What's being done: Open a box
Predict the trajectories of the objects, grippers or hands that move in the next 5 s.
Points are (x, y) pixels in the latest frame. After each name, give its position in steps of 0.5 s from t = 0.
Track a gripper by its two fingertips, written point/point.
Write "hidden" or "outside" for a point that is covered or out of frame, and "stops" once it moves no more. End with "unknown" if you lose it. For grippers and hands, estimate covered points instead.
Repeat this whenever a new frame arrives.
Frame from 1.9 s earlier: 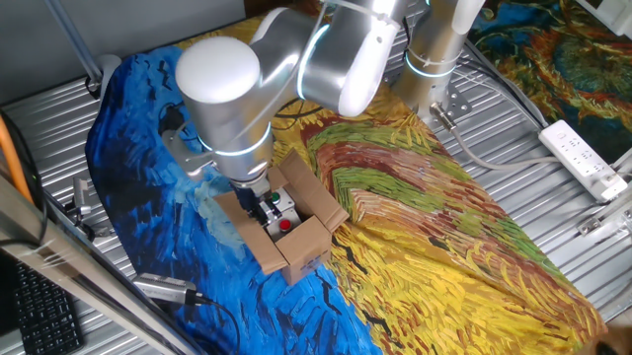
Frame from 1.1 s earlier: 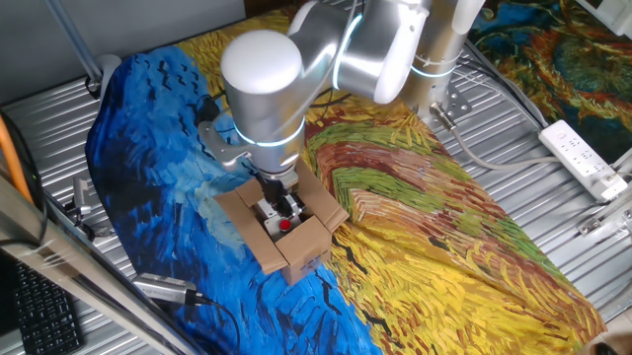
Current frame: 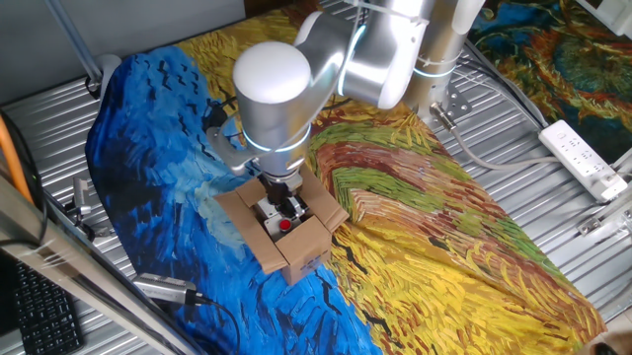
gripper: (285, 212)/(285, 212) (282, 212)/(282, 212) (281, 207)/(281, 207) (279, 204)/(279, 204) (278, 201)/(278, 201) (276, 198)/(276, 198) (274, 195)/(274, 195) (269, 191)/(269, 191) (268, 184)/(268, 184) (265, 176)/(265, 176) (263, 170)/(263, 170)

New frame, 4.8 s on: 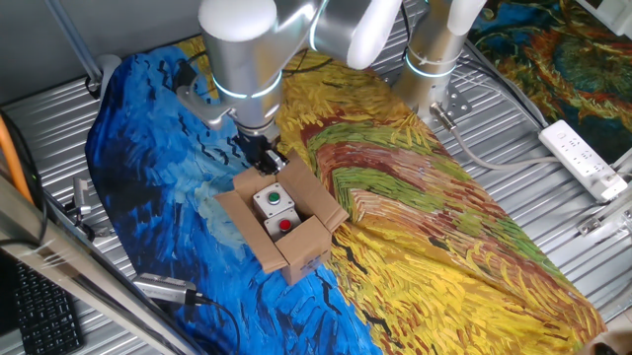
gripper: (265, 175)/(265, 175) (262, 169)/(262, 169) (262, 164)/(262, 164) (260, 164)/(260, 164) (257, 167)/(257, 167) (256, 169)/(256, 169) (255, 173)/(255, 173) (255, 174)/(255, 174) (255, 174)/(255, 174) (254, 165)/(254, 165) (257, 170)/(257, 170)

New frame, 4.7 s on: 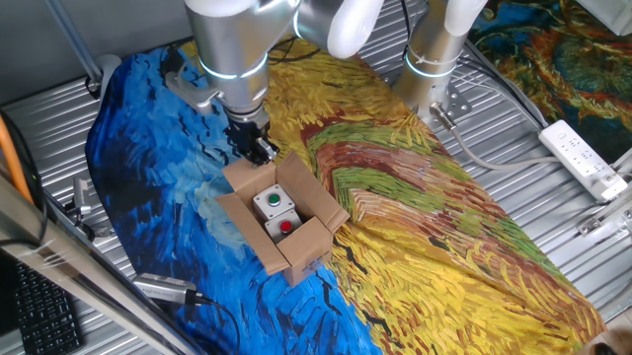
gripper: (256, 166)/(256, 166) (263, 177)/(263, 177) (274, 187)/(274, 187) (276, 199)/(276, 199) (282, 217)/(282, 217) (287, 222)/(287, 222) (291, 220)/(291, 220) (297, 221)/(297, 221) (299, 226)/(299, 226) stops

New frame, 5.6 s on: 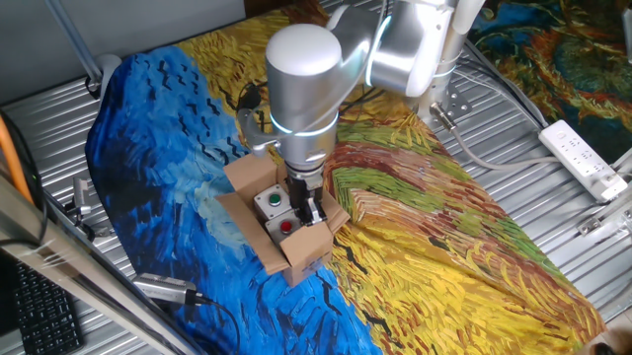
gripper: (306, 224)/(306, 224) (311, 224)/(311, 224) (312, 233)/(312, 233) (314, 238)/(314, 238) (318, 245)/(318, 245) (321, 252)/(321, 252) (321, 253)/(321, 253) (320, 258)/(320, 258) (318, 262)/(318, 262) stops

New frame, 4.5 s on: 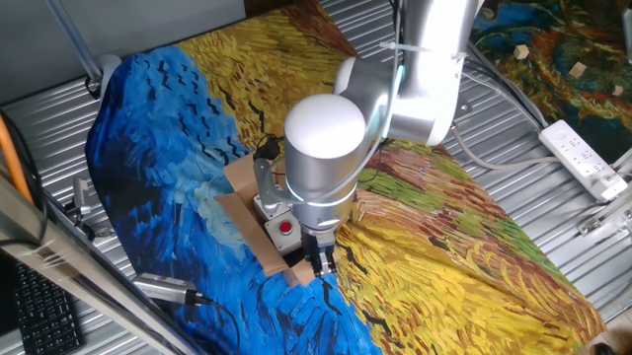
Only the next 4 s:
gripper: (317, 264)/(317, 264) (316, 264)/(316, 264) (315, 263)/(315, 263) (316, 263)/(316, 263) (318, 261)/(318, 261) (319, 256)/(319, 256) (314, 243)/(314, 243) (294, 210)/(294, 210) (276, 180)/(276, 180)

